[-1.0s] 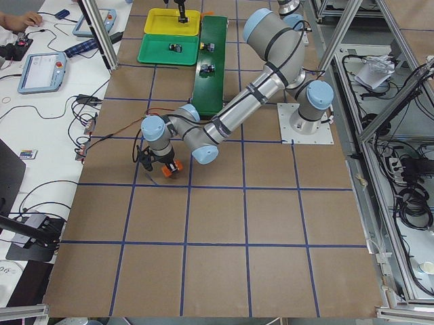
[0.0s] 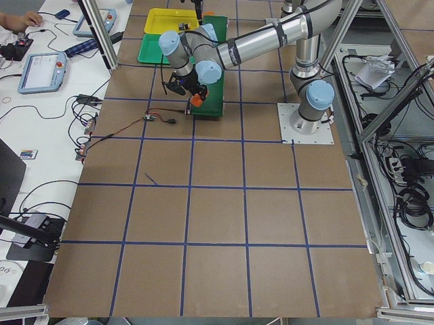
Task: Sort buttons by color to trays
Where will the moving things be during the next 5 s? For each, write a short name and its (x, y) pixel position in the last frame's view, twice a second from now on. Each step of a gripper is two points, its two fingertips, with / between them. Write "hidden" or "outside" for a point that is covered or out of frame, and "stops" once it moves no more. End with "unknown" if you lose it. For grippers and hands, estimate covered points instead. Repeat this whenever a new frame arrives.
orange cylinder: (198, 99) (200, 96) (203, 93) (204, 90) (205, 87) (205, 85) (206, 83) (206, 80) (207, 78) (207, 75) (207, 73)
green push button: hidden hidden hidden hidden (209, 56) (209, 54) (209, 52) (209, 50) (209, 48) (209, 46) (210, 44)
robot's left gripper: (204, 100)/(196, 97) (208, 92)/(199, 91) (206, 93)/(196, 91) (204, 90)/(191, 84) (200, 68)/(194, 56) (197, 61)/(199, 47) (202, 51)/(204, 38) (209, 47)/(208, 33) (209, 53)/(208, 40) (211, 59)/(208, 46) (209, 59)/(206, 45)
robot's right gripper: (201, 25)/(200, 18) (208, 34)/(208, 26) (210, 41)/(210, 33) (211, 43)/(211, 37) (200, 30)/(200, 26) (184, 16)/(184, 12) (182, 16)/(181, 11) (186, 13)/(184, 5) (200, 17)/(199, 8) (212, 27)/(211, 18) (213, 29)/(213, 20)

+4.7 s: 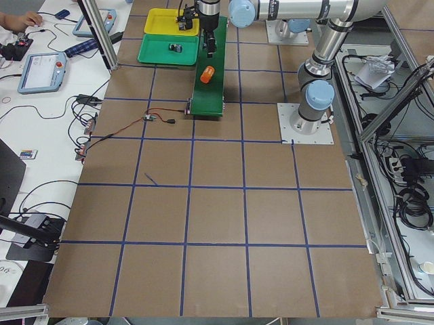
orange cylinder: (207, 74) (207, 72) (208, 70) (208, 67) (208, 65) (208, 63) (209, 61) (209, 59) (209, 57) (210, 55) (210, 52)
green push button: (210, 45) (210, 44) (210, 43) hidden hidden hidden hidden (176, 37) stops
robot's left gripper: (209, 58)/(206, 45) (210, 59)/(206, 46) (208, 57)/(205, 43) (208, 53)/(205, 40) (208, 53)/(206, 39) (211, 56)/(210, 43) (212, 56)/(211, 43) (212, 54)/(211, 41) (215, 53)/(215, 40) (218, 52)/(218, 39) (217, 50)/(217, 36)
robot's right gripper: (213, 29)/(212, 19) (213, 29)/(213, 20) (212, 32)/(212, 24) (211, 37)/(211, 29) (211, 41)/(211, 34) (210, 41)/(210, 36) (193, 38)/(193, 34) (175, 43)/(175, 38) (178, 33)/(179, 24) (194, 5)/outside (208, 4)/outside

